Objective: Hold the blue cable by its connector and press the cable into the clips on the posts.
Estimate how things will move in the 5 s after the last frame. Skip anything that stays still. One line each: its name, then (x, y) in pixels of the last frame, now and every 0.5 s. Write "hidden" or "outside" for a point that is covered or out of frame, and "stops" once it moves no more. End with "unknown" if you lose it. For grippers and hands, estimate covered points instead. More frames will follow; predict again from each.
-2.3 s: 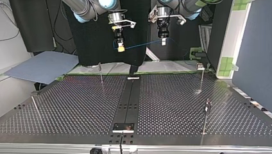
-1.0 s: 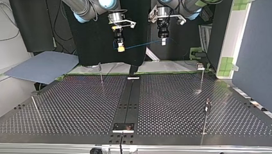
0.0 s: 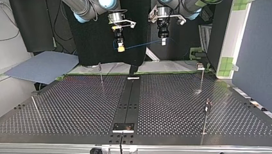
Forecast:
blue cable: (150, 43) (150, 43) (150, 43) (150, 43) (150, 43) (150, 41) (150, 40) (150, 40) (152, 44) (155, 50) (160, 57)
robot's left gripper: (164, 44) (164, 44) (164, 44) (164, 44) (164, 44) (164, 40) (164, 43) (165, 42) (168, 44) (170, 51) (181, 57)
robot's right gripper: (122, 49) (122, 49) (122, 49) (122, 49) (122, 49) (122, 49) (125, 46) (122, 43) (122, 49) (125, 57) (125, 64)

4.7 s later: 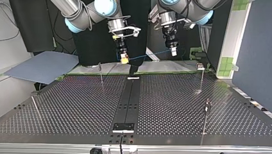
blue cable: (157, 53) (163, 59) (168, 64) (174, 69) (181, 76) (187, 83) (192, 89) (190, 95) (191, 99) (190, 100) (187, 99)
robot's left gripper: (174, 55) (184, 61) (192, 65) (196, 72) (204, 82) (216, 90) (223, 97) (223, 103) (228, 106) (230, 109) (226, 110)
robot's right gripper: (125, 60) (125, 66) (129, 71) (137, 76) (141, 83) (151, 83) (155, 90) (148, 94) (146, 96) (143, 97) (138, 99)

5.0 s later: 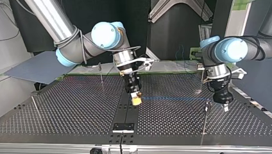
blue cable: (187, 99) (186, 98) (185, 98) (185, 98) (185, 97) (185, 99) (185, 98) (184, 95) (181, 92) (179, 88) (181, 90)
robot's left gripper: (226, 110) (227, 114) (234, 123) (234, 123) (234, 123) (235, 119) (232, 114) (226, 101) (222, 96) (206, 89) (206, 91)
robot's right gripper: (138, 99) (133, 100) (126, 107) (125, 107) (126, 108) (127, 108) (128, 108) (130, 106) stops

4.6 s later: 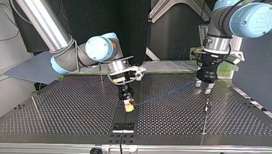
blue cable: (179, 88) (182, 91) (183, 92) (182, 92) (182, 92) (179, 90) (168, 84) (159, 78) (158, 79) stops
robot's left gripper: (204, 89) (209, 92) (213, 96) (211, 95) (212, 95) (201, 89) (181, 82) (167, 78) (173, 81) (172, 82) (162, 81)
robot's right gripper: (131, 106) (131, 105) (131, 105) (131, 105) (131, 105) (131, 104) (131, 105) (132, 104) (133, 95) stops

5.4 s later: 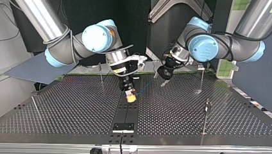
blue cable: (156, 80) (154, 79) (153, 79) (153, 81) (154, 83) (155, 84) (157, 86) (163, 90) (170, 89) (179, 91) (187, 90)
robot's left gripper: (160, 81) (158, 84) (152, 86) (150, 90) (147, 91) (150, 92) (155, 95) (168, 96) (179, 90) (196, 92) (211, 89)
robot's right gripper: (132, 96) (132, 96) (133, 96) (134, 95) (136, 95) (136, 95) (136, 94) (136, 94) (140, 92) (145, 92) (152, 89)

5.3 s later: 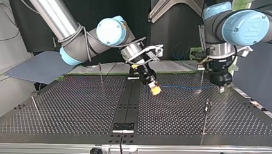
blue cable: (193, 89) (194, 92) (195, 96) (194, 98) (193, 100) (191, 106) (189, 108) (186, 108) (185, 108) stops
robot's left gripper: (223, 91) (225, 97) (226, 101) (225, 104) (227, 110) (226, 118) (229, 122) (226, 121) (225, 121) (224, 113) (219, 104)
robot's right gripper: (156, 88) (158, 89) (159, 91) (156, 96) (153, 97) (148, 100) (142, 103) (137, 108) stops

